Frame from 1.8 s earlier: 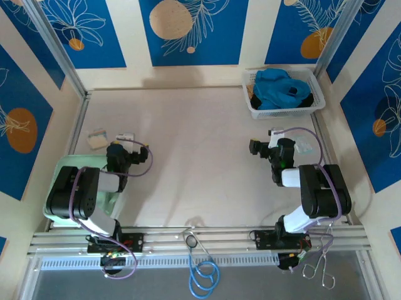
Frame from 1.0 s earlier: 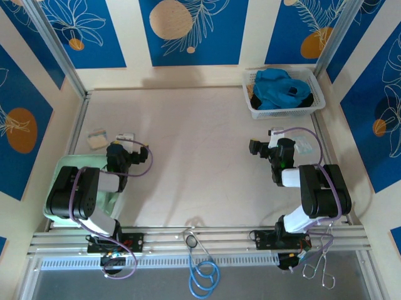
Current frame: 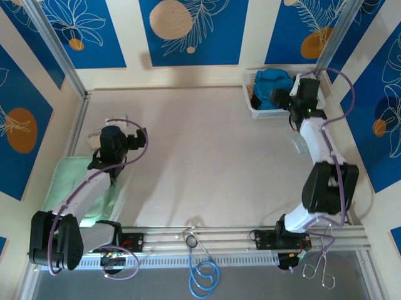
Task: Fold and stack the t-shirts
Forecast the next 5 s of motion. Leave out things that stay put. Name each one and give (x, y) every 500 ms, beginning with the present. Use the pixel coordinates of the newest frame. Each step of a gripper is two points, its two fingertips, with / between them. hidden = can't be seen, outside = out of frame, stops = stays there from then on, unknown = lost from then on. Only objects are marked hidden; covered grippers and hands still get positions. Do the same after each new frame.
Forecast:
blue t-shirt: (280, 90) (280, 90) (280, 91) (269, 88) (257, 90) (241, 110) (217, 135) (199, 157) (213, 161) (220, 165) (220, 165)
robot's left gripper: (118, 130)/(141, 129) (131, 132)/(154, 133) (136, 134)/(159, 138) (141, 131)/(164, 137) (145, 131)/(168, 138) (134, 131)/(159, 138) (132, 132)/(157, 140) (125, 131)/(151, 138) (135, 134)/(159, 141) (168, 153)/(187, 162) (209, 164)/(229, 172)
robot's right gripper: (276, 95)/(293, 99) (262, 97)/(277, 101) (267, 96)/(267, 96) (265, 58)/(266, 58) (234, 74)/(234, 74) (194, 120)/(194, 120) (182, 134)/(183, 134) (160, 141)/(161, 141) (233, 148)/(234, 148) (252, 158)/(264, 165) (238, 151)/(250, 156)

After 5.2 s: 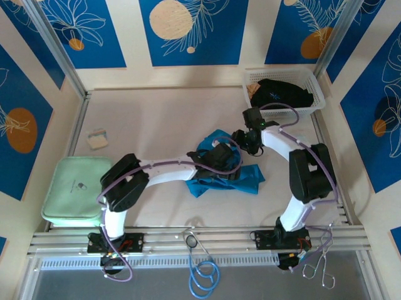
blue t-shirt: (220, 165) (225, 168) (226, 163) (211, 166) (196, 170) (189, 156) (190, 148) stops
robot's left gripper: (214, 167)/(235, 171) (225, 173)/(225, 173) (209, 162)/(209, 162) (156, 149)/(157, 149) (138, 138)/(139, 138) (126, 126)/(127, 126) (120, 114)/(142, 118) (123, 152)/(146, 154) (138, 175)/(158, 175) (155, 178)/(156, 178) (148, 174)/(148, 174)
robot's right gripper: (233, 144)/(245, 149) (233, 144)/(234, 144) (250, 134)/(251, 134) (273, 145)/(273, 145) (276, 138)/(276, 139) (248, 110)/(249, 110) (228, 93)/(239, 95) (239, 126)/(257, 130) (240, 175)/(257, 180) (249, 177)/(249, 178) (253, 164)/(254, 164)

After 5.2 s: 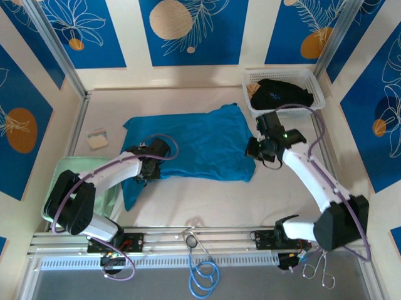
robot's left gripper: (144, 174)/(146, 174) (134, 171)/(152, 172) (134, 177)/(155, 177) (142, 176)/(144, 176) (133, 170)/(151, 171) (130, 173)/(152, 175) (132, 170)/(154, 173) (154, 137)/(175, 140) (160, 136)/(178, 140) (158, 133)/(176, 137) (159, 132)/(174, 135)
robot's right gripper: (252, 154)/(252, 154) (234, 169)/(248, 172) (237, 174)/(247, 176) (247, 169)/(248, 169) (244, 140)/(244, 140) (221, 110)/(228, 112) (226, 125)/(236, 128) (232, 133)/(240, 137) (232, 132)/(239, 135) (233, 132)/(234, 132) (240, 143)/(241, 143)

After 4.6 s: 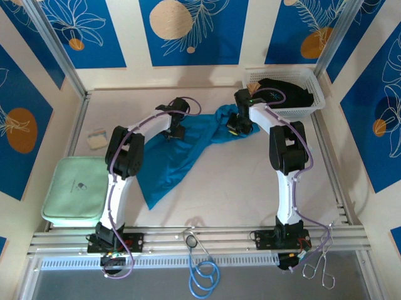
blue t-shirt: (184, 148) (185, 148) (195, 157) (195, 158) (195, 159) (195, 158) (195, 161) (195, 164) (195, 165) (195, 163) (197, 155)
robot's left gripper: (158, 133)/(176, 136) (159, 132)/(174, 134) (157, 129)/(172, 132) (154, 131)/(172, 135) (201, 114)/(220, 123) (207, 126)/(223, 135) (178, 125)/(194, 128) (182, 128)/(201, 133) (165, 111)/(189, 115) (142, 147)/(159, 146) (155, 130)/(169, 129)
robot's right gripper: (233, 132)/(233, 132) (246, 152)/(247, 153) (263, 199)/(263, 199) (258, 201)/(270, 207) (252, 175)/(262, 180) (250, 176)/(252, 177) (254, 184)/(254, 184) (254, 190)/(261, 196) (244, 147)/(244, 148) (220, 137)/(221, 137) (223, 126)/(223, 126)

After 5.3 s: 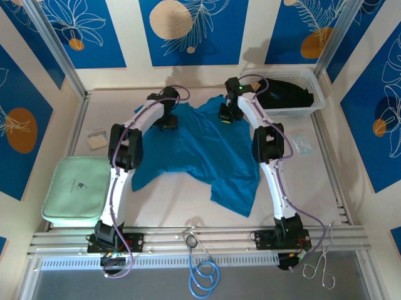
blue t-shirt: (199, 149) (199, 149) (199, 149) (199, 149) (199, 150) (201, 153) (199, 153) (199, 153) (201, 153) (207, 151) (207, 151)
robot's left gripper: (152, 127)/(170, 127) (127, 132)/(149, 130) (127, 171)/(146, 168) (139, 152)/(157, 150) (143, 146)/(160, 146) (142, 146)/(159, 148) (129, 127)/(151, 127) (105, 155)/(131, 153) (107, 169)/(130, 168) (141, 175)/(159, 175) (161, 175)/(178, 174)
robot's right gripper: (225, 122)/(225, 122) (215, 134)/(223, 133) (199, 187)/(208, 181) (194, 180)/(201, 175) (205, 184)/(205, 184) (208, 190)/(209, 190) (203, 191)/(211, 184) (169, 165)/(176, 159) (170, 155)/(170, 155) (186, 140)/(192, 139) (196, 148)/(203, 147)

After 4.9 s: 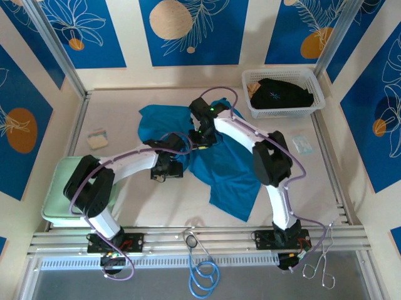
blue t-shirt: (207, 151) (207, 151) (206, 151) (203, 153) (200, 155) (204, 153) (205, 155) (205, 155) (204, 156) (203, 156) (196, 160)
robot's left gripper: (160, 176)/(177, 175) (167, 172)/(180, 171) (166, 168)/(167, 168) (136, 164)/(136, 164) (128, 178)/(128, 178) (133, 190)/(133, 190) (138, 200)/(139, 200) (135, 179)/(152, 175) (152, 141)/(165, 138) (154, 135)/(165, 133) (148, 134)/(158, 131)
robot's right gripper: (193, 148)/(200, 147) (211, 154)/(216, 154) (225, 171)/(229, 171) (239, 186)/(241, 187) (254, 183)/(255, 184) (265, 177)/(266, 178) (267, 177)/(269, 178) (253, 159)/(259, 161) (226, 123)/(231, 124) (234, 130)/(234, 130) (231, 145)/(233, 146)

